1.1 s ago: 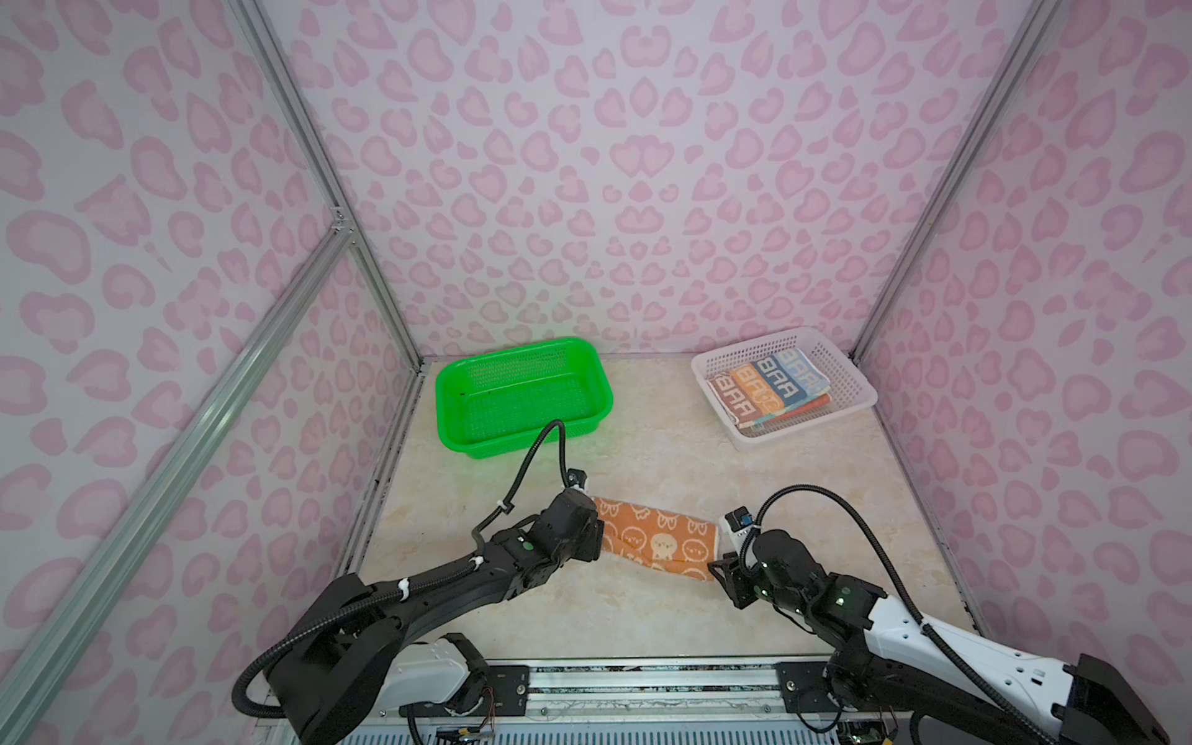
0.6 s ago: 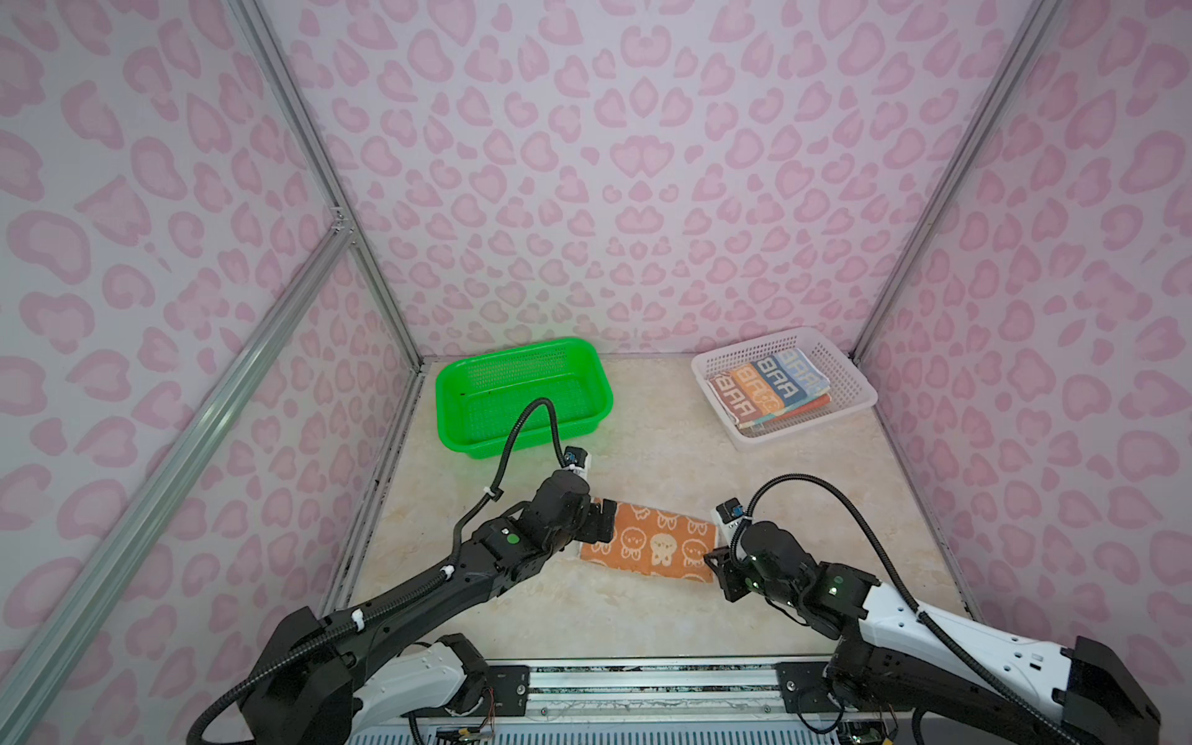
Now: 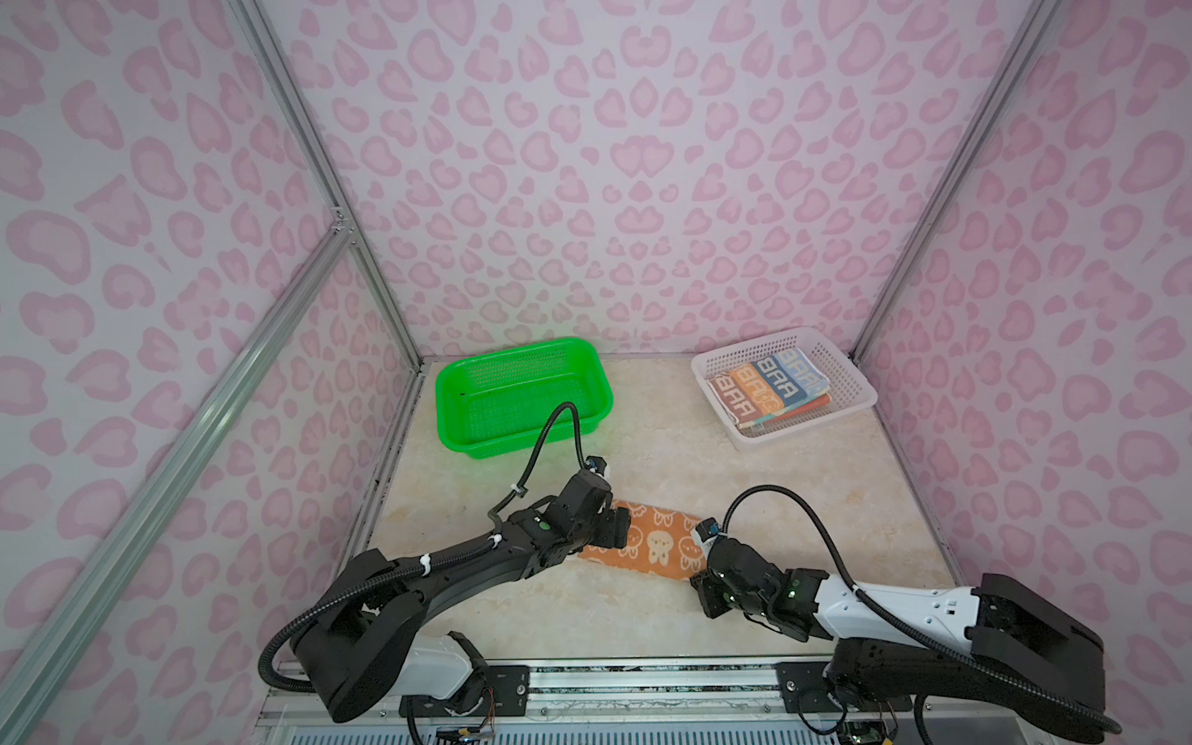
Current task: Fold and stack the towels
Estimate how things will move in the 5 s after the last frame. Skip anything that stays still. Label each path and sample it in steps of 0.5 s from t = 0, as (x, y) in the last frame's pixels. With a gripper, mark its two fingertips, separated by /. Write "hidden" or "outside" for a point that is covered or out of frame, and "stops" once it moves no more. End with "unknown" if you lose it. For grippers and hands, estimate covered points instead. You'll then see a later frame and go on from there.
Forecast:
orange patterned towel: (648, 540) (656, 540) (656, 540) (651, 535) (648, 525) (669, 461) (732, 392) (762, 376) stops
robot's left gripper: (592, 514)/(630, 521) (591, 520)/(628, 526) (598, 529)/(633, 534) (598, 532)/(633, 537) (588, 525)/(631, 530) (573, 510)/(618, 515) (565, 508)/(612, 512) (565, 504)/(612, 508) (556, 501)/(603, 505) (494, 491)/(546, 489) (450, 485)/(501, 476)
robot's right gripper: (693, 582)/(698, 579) (709, 555)/(735, 550) (714, 559)/(739, 559) (694, 542)/(706, 542) (683, 513)/(685, 512) (709, 432)/(710, 431) (774, 371)/(776, 370) (801, 353)/(803, 353) (788, 359)/(829, 350) (776, 383)/(820, 373) (754, 448)/(798, 433)

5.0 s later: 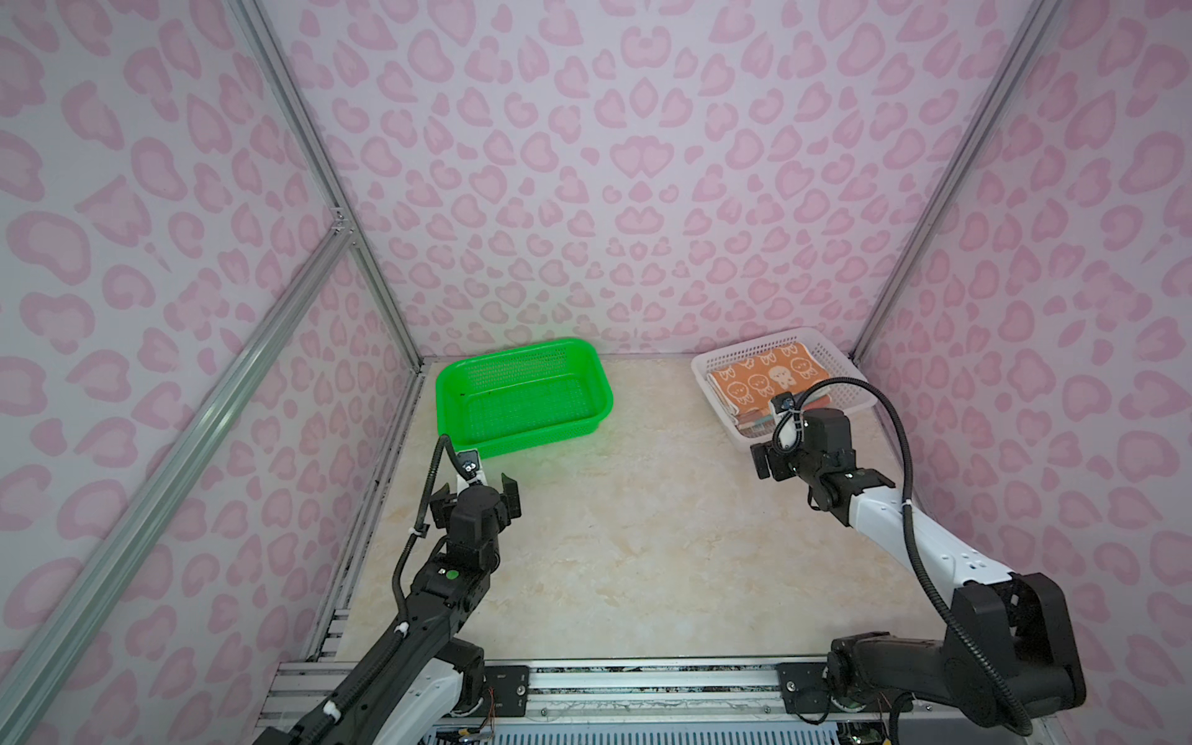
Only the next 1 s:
robot's right gripper: (754, 448)/(798, 434) (764, 481)/(810, 470) (763, 458)/(808, 451)

